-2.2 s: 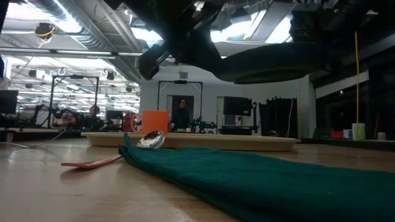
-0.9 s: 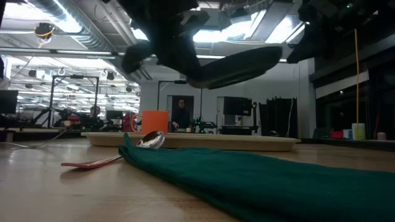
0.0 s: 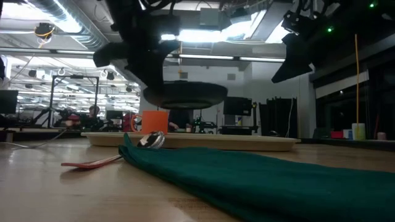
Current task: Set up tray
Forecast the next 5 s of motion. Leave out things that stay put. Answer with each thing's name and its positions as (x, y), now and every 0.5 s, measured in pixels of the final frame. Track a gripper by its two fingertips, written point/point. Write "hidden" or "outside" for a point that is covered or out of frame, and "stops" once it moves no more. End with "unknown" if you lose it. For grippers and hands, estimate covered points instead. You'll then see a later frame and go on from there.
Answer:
dark round plate: (185, 95) (165, 94) (152, 110) (151, 115) (148, 123) (147, 132) stops
robot's left gripper: (160, 93)/(160, 93) (145, 91)/(145, 91) (132, 109)/(132, 109) (133, 112)/(133, 112) (129, 126)/(129, 126) (128, 134)/(127, 135) (128, 134)/(126, 135) (131, 130)/(126, 133) (133, 120)/(128, 123) (136, 105)/(132, 108) (133, 104)/(130, 106)
robot's right gripper: (272, 79)/(272, 79) (269, 76)/(269, 76) (264, 72)/(264, 72) (259, 74)/(259, 74) (256, 72)/(256, 73) stops

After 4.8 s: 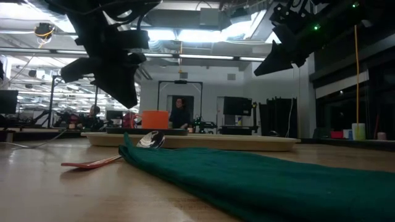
robot's left gripper: (135, 105)/(131, 107) (133, 96)/(131, 97) (122, 70)/(122, 70) (101, 70)/(101, 70) (66, 82)/(65, 82) (60, 43)/(60, 42) (17, 42)/(17, 42) (16, 46)/(14, 45) (12, 47)/outside outside outside
robot's right gripper: (254, 72)/(254, 72) (254, 72)/(254, 72) (254, 72)/(254, 72) (252, 69)/(252, 69) (249, 63)/(249, 63) (248, 64)/(249, 65) (249, 67)/(250, 67) stops

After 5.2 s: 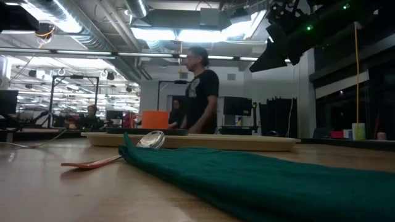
white ribbed bowl: hidden hidden hidden hidden hidden (5, 48) (43, 56) (80, 63) (119, 79) (140, 83) (149, 100)
robot's left gripper: outside outside outside outside outside outside (57, 60)/(57, 60) (91, 68)/(91, 68) (114, 78)/(114, 78) (132, 85)/(132, 85) (139, 99)/(139, 99)

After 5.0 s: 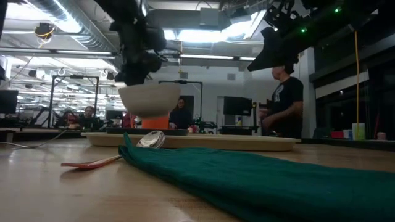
white ribbed bowl: (149, 100) (147, 115) (147, 117) stops
robot's left gripper: (139, 99)/(139, 99) (136, 114)/(136, 114) (137, 114)/(137, 114) (138, 114)/(138, 114) (137, 120)/(137, 120) (135, 121)/(137, 120) (136, 110)/(140, 108) (134, 79)/(137, 78) (134, 65)/(134, 65) (140, 64)/(140, 64) (139, 52)/(139, 51)
robot's right gripper: (247, 68)/(248, 68) (247, 68)/(248, 68) (247, 68)/(248, 68) (247, 68)/(247, 68) (247, 68)/(248, 68) (248, 68)/(248, 68) (248, 69)/(249, 69) (249, 70)/(249, 70) (251, 76)/(252, 76) (251, 76)/(252, 76) (250, 73)/(251, 73)

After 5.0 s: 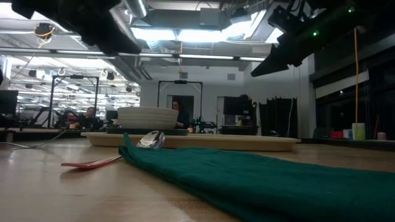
robot's left gripper: (139, 52)/(139, 51) (142, 35)/(142, 35) (151, 45)/(150, 45) (154, 35)/(154, 35) stops
robot's right gripper: (250, 73)/(251, 73) (253, 68)/(253, 68) (265, 64)/(264, 64) (335, 27)/(335, 27) outside outside outside outside outside outside/(391, 124) outside/(370, 144)

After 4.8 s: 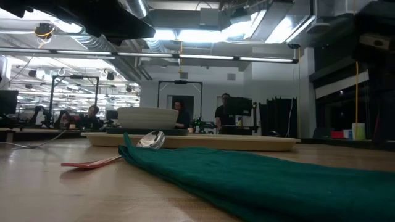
green cloth napkin: (275, 184) (275, 184) (275, 184) (273, 184) (272, 184) (274, 182) (287, 169) (300, 156) (309, 133) (304, 83) (273, 62)
robot's right gripper: outside/(371, 143) outside/(371, 148) outside/(361, 148) outside/(353, 147) outside/(358, 148) outside/(368, 157) outside outside/(390, 151) (379, 19)/(374, 19) outside outside

